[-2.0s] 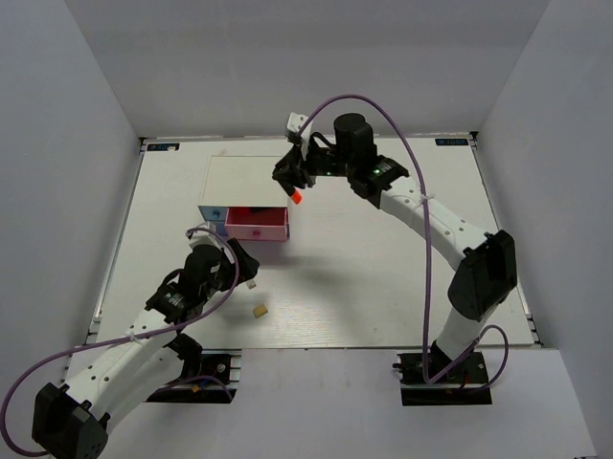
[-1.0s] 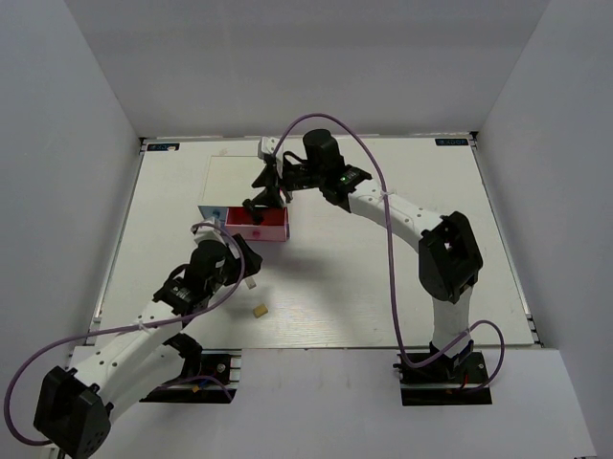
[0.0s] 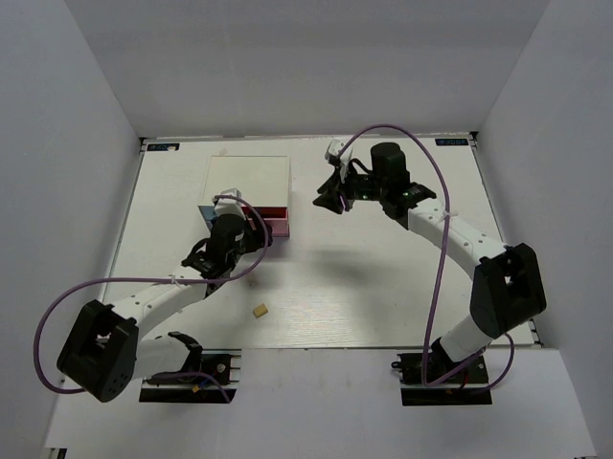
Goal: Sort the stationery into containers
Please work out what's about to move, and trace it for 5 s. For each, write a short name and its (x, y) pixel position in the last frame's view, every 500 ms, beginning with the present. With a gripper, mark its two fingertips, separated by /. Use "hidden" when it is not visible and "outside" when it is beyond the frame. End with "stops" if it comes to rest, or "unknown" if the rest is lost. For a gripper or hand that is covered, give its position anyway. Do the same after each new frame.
robot's left gripper: (245, 231)/(269, 227) (245, 220)/(267, 212) (243, 234)/(261, 226) (243, 258)/(252, 248) (246, 245)/(250, 232) (247, 234)/(249, 225) (251, 231)/(252, 224) (251, 228)/(252, 224) (248, 244)/(249, 239) (246, 257)/(251, 241) (242, 248)/(252, 233)
robot's right gripper: (313, 201)/(317, 191) (330, 208)/(335, 198) (336, 222)/(352, 200) (346, 222)/(349, 218) (352, 225)/(356, 220) (356, 224)/(359, 220) (357, 224)/(360, 220) (357, 224)/(361, 220) (356, 225)/(360, 220) (354, 227)/(360, 220) (354, 233)/(360, 224)

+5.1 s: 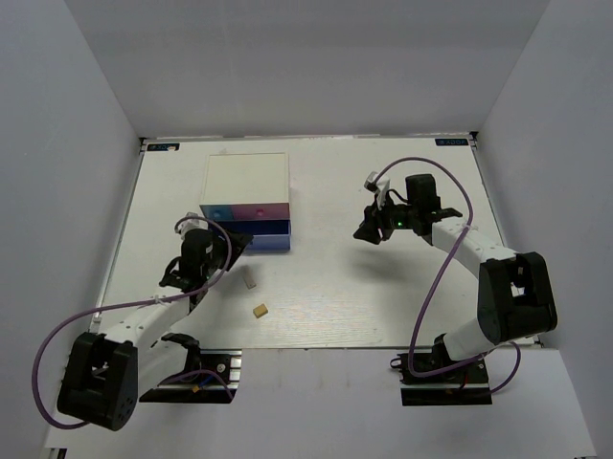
long white eraser: (248, 278) (248, 278) (248, 278) (248, 278) (249, 273) (255, 237) (252, 216) (248, 219) hidden hidden hidden
robot's left gripper: (241, 248)/(251, 236) (232, 272)/(245, 263) (233, 283)/(249, 274) (241, 280)/(254, 274) (246, 277)/(252, 275) (256, 235)/(261, 231) (253, 219)/(255, 214) (246, 223)/(248, 218) (241, 232)/(248, 215) (241, 234)/(246, 228) (205, 285)/(224, 263)
robot's right gripper: (354, 234)/(360, 226) (354, 236)/(360, 228) (354, 236)/(360, 228) (354, 238)/(360, 229) (354, 238)/(360, 230) (354, 239)/(360, 230) (355, 240)/(360, 232) (355, 240)/(360, 232) (354, 242)/(360, 233) (330, 270)/(326, 252) (290, 302)/(280, 284)

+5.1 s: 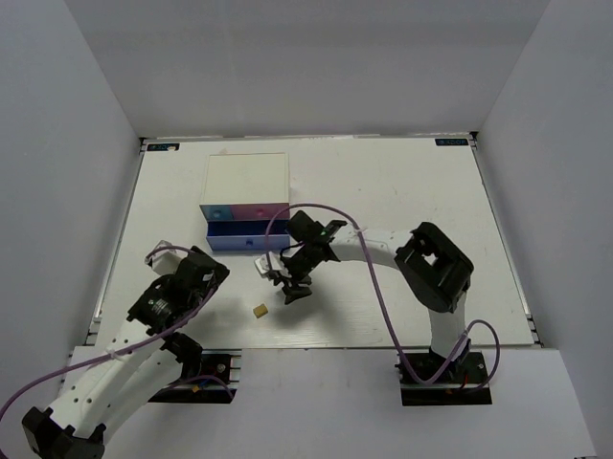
small tan eraser: (260, 311) hidden hidden hidden hidden hidden (273, 229) (270, 230) hidden hidden hidden
robot's left gripper: (203, 289)/(222, 266) (193, 296)/(214, 273) (188, 296)/(205, 271) (196, 298)/(212, 273) (205, 299)/(220, 274) (208, 299)/(223, 274) (209, 296)/(225, 271) (209, 296)/(224, 271) (208, 298)/(224, 273) stops
robot's right gripper: (285, 303)/(275, 285) (265, 321)/(256, 303) (260, 311)/(258, 306) (270, 258)/(270, 251) (272, 232)/(273, 226) (272, 231)/(274, 218) (268, 230)/(268, 230) (267, 247)/(267, 247) (260, 236)/(260, 236) (260, 228)/(260, 228) (257, 224)/(257, 224)

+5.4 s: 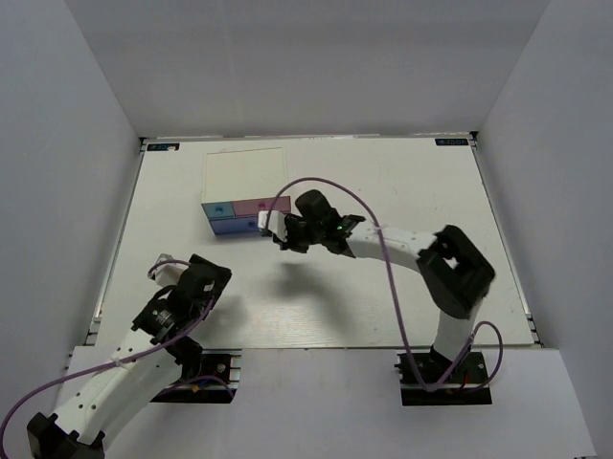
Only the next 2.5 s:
robot's right gripper: (278, 243)/(278, 243) (297, 223)/(297, 223) (292, 215)/(292, 215) (284, 217)/(284, 217) (306, 228)/(306, 228) (298, 205)/(298, 205)

